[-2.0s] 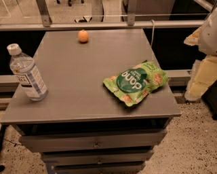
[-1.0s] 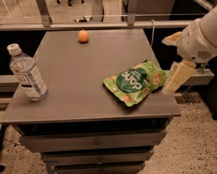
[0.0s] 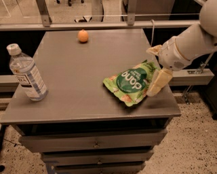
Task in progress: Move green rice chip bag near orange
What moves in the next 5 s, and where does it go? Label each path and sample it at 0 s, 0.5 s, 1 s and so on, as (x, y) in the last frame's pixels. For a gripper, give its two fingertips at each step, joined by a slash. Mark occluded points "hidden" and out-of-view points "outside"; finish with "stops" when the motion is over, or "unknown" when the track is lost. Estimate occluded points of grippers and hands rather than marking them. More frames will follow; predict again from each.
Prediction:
green rice chip bag: (136, 82) (135, 82) (135, 81) (136, 76) (137, 72) (140, 64) (143, 56) (137, 52) (132, 46) (128, 41) (123, 37)
robot gripper: (149, 95)/(147, 51) (143, 93)/(143, 60) (140, 92)/(140, 65) (140, 82)/(142, 64) (141, 76)/(141, 59) (145, 68)/(145, 50) (149, 60)/(149, 41) (143, 55)/(143, 36) (138, 49)/(137, 30) (134, 44)/(134, 26) (129, 41)/(129, 24)

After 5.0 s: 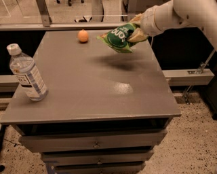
green rice chip bag: (123, 37) (118, 34) (114, 30) (114, 31) (114, 32) (113, 32) (112, 33) (110, 35) stops
robot gripper: (129, 41)/(129, 24) (123, 37)/(124, 22) (118, 33)/(121, 19) (117, 34)/(120, 20) (115, 34)/(119, 22) (114, 35)/(118, 23) (113, 35)/(117, 24) (108, 43)/(116, 25) (106, 45)/(115, 25) stops

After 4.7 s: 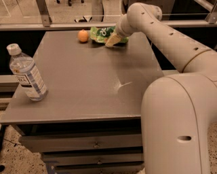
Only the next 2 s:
robot gripper: (106, 45)/(115, 25) (106, 45)/(115, 25) (112, 46)/(123, 21) (120, 47)/(135, 14) (128, 48)/(146, 8)

